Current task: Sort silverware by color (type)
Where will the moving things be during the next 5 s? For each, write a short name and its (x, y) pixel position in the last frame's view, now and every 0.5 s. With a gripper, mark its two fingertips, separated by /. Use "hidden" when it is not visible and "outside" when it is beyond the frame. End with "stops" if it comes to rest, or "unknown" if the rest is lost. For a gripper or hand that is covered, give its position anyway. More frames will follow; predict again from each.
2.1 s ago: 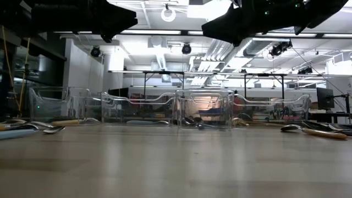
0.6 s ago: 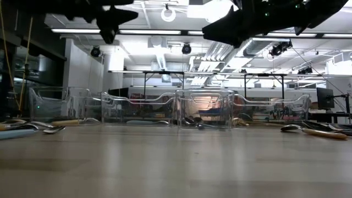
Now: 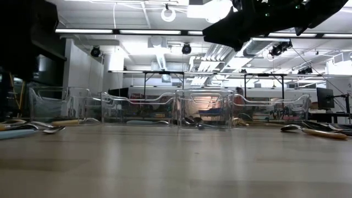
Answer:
spoon with light blue handle: (29, 133) (30, 134) (36, 134) (42, 135) (48, 135) (43, 135) (48, 130) (92, 93) (138, 54) (158, 44) (156, 60)
robot's left gripper: (35, 80)/(38, 72) (17, 131)/(23, 129) (31, 130)/(38, 127) (41, 127)/(48, 122) (43, 135)/(51, 131) (34, 142)/(41, 141) (38, 134)/(38, 134) (117, 48)/(117, 48) (155, 39)/(155, 39) (159, 43)/(159, 42) (165, 54)/(165, 54)
robot's right gripper: (203, 33)/(204, 39) (203, 33)/(204, 39) (203, 33)/(204, 39) (203, 33)/(204, 39) (203, 34)/(204, 39) (203, 34)/(204, 39) (203, 34)/(204, 39) (203, 30)/(204, 35) (203, 29)/(203, 34) stops

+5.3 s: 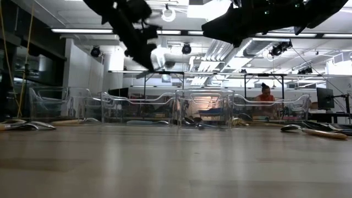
spoon with light blue handle: (155, 70) (153, 89) (150, 107) (149, 122) stops
robot's left gripper: (152, 71)/(152, 71) (139, 114)/(139, 114) (139, 118)/(140, 118) (139, 117)/(140, 119) (144, 81)/(147, 82) (152, 57)/(152, 52) (141, 31)/(137, 25) (141, 31)/(137, 25) (141, 31)/(137, 25) (141, 36)/(138, 30) (141, 36)/(138, 31)
robot's right gripper: (203, 29)/(203, 34) (203, 29)/(203, 34) (203, 29)/(203, 34) (203, 30)/(203, 34) (203, 30)/(203, 34) (203, 30)/(203, 34) (203, 30)/(203, 34) (203, 29)/(203, 34) (203, 32)/(205, 38) (265, 88)/(272, 90) (315, 120)/(325, 117)

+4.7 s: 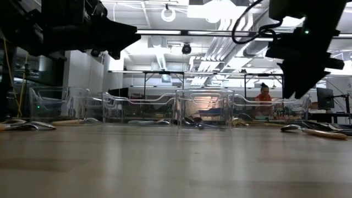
spoon with wooden handle: (315, 132) (315, 132) (315, 132) (304, 131) (290, 129) (289, 130) (283, 132) stops
robot's right gripper: (287, 97)/(296, 98) (321, 128)/(330, 125) (323, 140)/(334, 138) (316, 136)/(317, 136) (308, 128)/(308, 128) (308, 126)/(308, 126) (301, 134)/(301, 134) (297, 135)/(301, 135) (284, 122)/(290, 122) (256, 119)/(262, 118) (258, 136)/(263, 133)

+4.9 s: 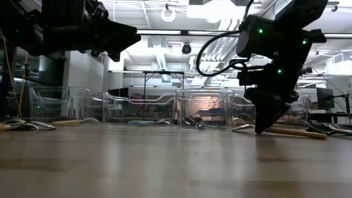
spoon with wooden handle: (282, 132) (281, 132) (293, 129) (211, 66) (187, 37) (184, 28) (172, 23) (170, 23) (163, 26) (136, 33) (123, 38)
robot's left gripper: (141, 37)/(138, 31) (141, 37)/(138, 31) (141, 37)/(138, 31) (141, 37)/(138, 31) (149, 25)/(146, 19) (171, 33)/(170, 27) (178, 37)/(177, 30) (179, 30)/(177, 24) (178, 36)/(177, 35) (140, 39)/(140, 38) (133, 47)/(132, 46)
robot's right gripper: (258, 132)/(263, 130) (260, 135)/(261, 135) (263, 127)/(263, 127) (189, 53)/(189, 53) (183, 26)/(183, 26) (184, 15)/(184, 15) (166, 9)/(166, 9) (166, 11)/(166, 11) (165, 15)/(165, 16) (173, 30)/(176, 37) (189, 49)/(194, 52)

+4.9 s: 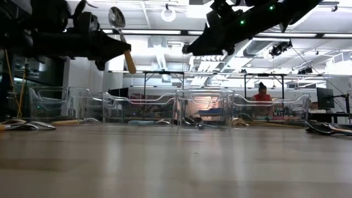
spoon with wooden handle: (123, 40) (124, 31) (124, 31) (125, 31) (125, 31) (125, 32) (125, 32) (125, 32) (125, 33) (125, 44) (108, 64)
robot's left gripper: (131, 48)/(131, 48) (133, 39)/(133, 38) (133, 39)/(133, 39) (133, 39)/(133, 39) (134, 40)/(133, 39) (134, 40)/(134, 40) (134, 41)/(134, 40) (134, 41)/(134, 40) (134, 42)/(134, 41) (133, 56)/(134, 56) (101, 58)/(101, 58)

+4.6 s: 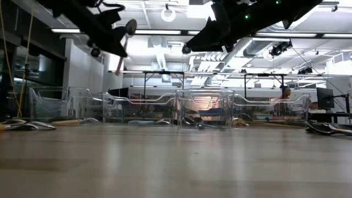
spoon with wooden handle: (125, 46) (104, 68) (83, 90) (74, 101) (74, 109) (74, 113) (74, 120) stops
robot's left gripper: (125, 56)/(126, 56) (96, 65)/(96, 65) (81, 95)/(81, 95) (68, 105)/(69, 105) (68, 113)/(69, 114) (68, 114)/(70, 114) (66, 113)/(72, 114) (91, 91)/(96, 90) (111, 48)/(115, 45) (127, 25)/(126, 19) (119, 27)/(115, 22)
robot's right gripper: (188, 45)/(192, 49) (188, 45)/(192, 49) (188, 45)/(192, 49) (188, 45)/(192, 49) (188, 45)/(192, 49) (188, 45)/(192, 49) (188, 46)/(192, 49) (188, 46)/(192, 50) (189, 47)/(193, 51) (188, 46)/(192, 49) (185, 35)/(188, 40)

